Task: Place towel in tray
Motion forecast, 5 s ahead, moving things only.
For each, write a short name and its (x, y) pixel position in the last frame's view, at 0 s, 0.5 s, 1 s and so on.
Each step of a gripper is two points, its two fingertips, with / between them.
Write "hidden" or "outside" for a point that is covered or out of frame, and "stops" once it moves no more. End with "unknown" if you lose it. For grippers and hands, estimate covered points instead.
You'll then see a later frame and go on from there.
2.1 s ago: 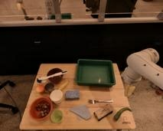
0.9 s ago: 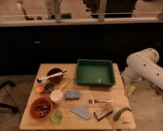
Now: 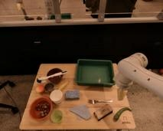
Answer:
robot's right gripper: (120, 99)/(114, 81) (115, 103)/(108, 84) (113, 106)/(105, 87) (106, 111)/(98, 92) (100, 113)/(92, 94) (98, 116)/(90, 97) (92, 119)/(84, 100) (88, 120)/(81, 102) (87, 121)/(79, 102) (86, 121)/(79, 104) (86, 120)/(80, 106)

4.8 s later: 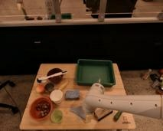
robot's right gripper: (87, 121)/(80, 104) (85, 119)/(81, 108) (85, 118)/(82, 110) (85, 116)/(84, 113) (85, 120)/(81, 110) (87, 125)/(78, 106) (87, 124)/(79, 106) (87, 124)/(79, 106) (87, 123)/(80, 106) (85, 119)/(81, 110) (83, 115)/(83, 114)

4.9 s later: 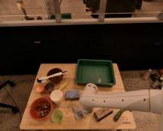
gray-blue towel: (80, 113) (80, 113) (80, 113) (81, 112) (82, 110) (84, 108) (85, 105) (86, 102) (88, 100) (91, 98) (93, 95)
robot's right gripper: (83, 115)/(83, 113) (84, 114)/(83, 113) (84, 114)/(84, 113) (84, 113)/(84, 112) (86, 114)/(84, 109) (89, 109)/(88, 108) (89, 108)/(88, 105) (91, 104)/(90, 103) (94, 101)/(93, 100) (97, 99)/(96, 97) (98, 96)/(98, 95)

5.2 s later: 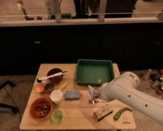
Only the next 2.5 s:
gray-blue towel: (93, 93) (96, 91) (97, 88) (99, 87) (99, 83) (100, 81)
robot's right gripper: (99, 96)/(99, 94) (101, 93)/(101, 92) (103, 91)/(102, 90) (105, 90)/(104, 88) (106, 87)/(106, 85) (106, 84)/(105, 82)

